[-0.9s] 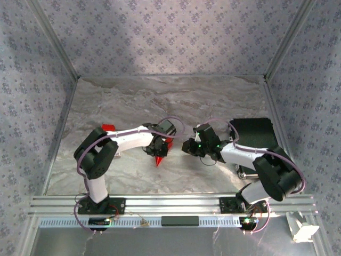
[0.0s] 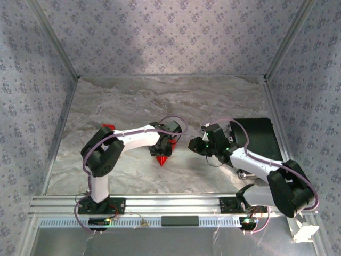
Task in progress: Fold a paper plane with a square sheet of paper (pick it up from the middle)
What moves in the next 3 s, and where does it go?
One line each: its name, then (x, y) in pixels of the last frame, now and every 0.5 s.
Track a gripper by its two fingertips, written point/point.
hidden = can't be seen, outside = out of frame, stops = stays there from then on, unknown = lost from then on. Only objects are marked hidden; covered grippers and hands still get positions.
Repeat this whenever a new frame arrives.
robot's left gripper: (157, 154)/(165, 154) (157, 151)/(165, 151) (147, 137)/(160, 136) (103, 131)/(120, 127) (92, 131)/(108, 127) (96, 127)/(114, 125) (97, 126)/(115, 124)
robot's right gripper: (189, 145)/(191, 146) (192, 144)/(195, 145) (206, 127)/(215, 129) (229, 125)/(243, 126) (225, 122)/(237, 121) (226, 121)/(239, 120) (227, 120)/(246, 120)

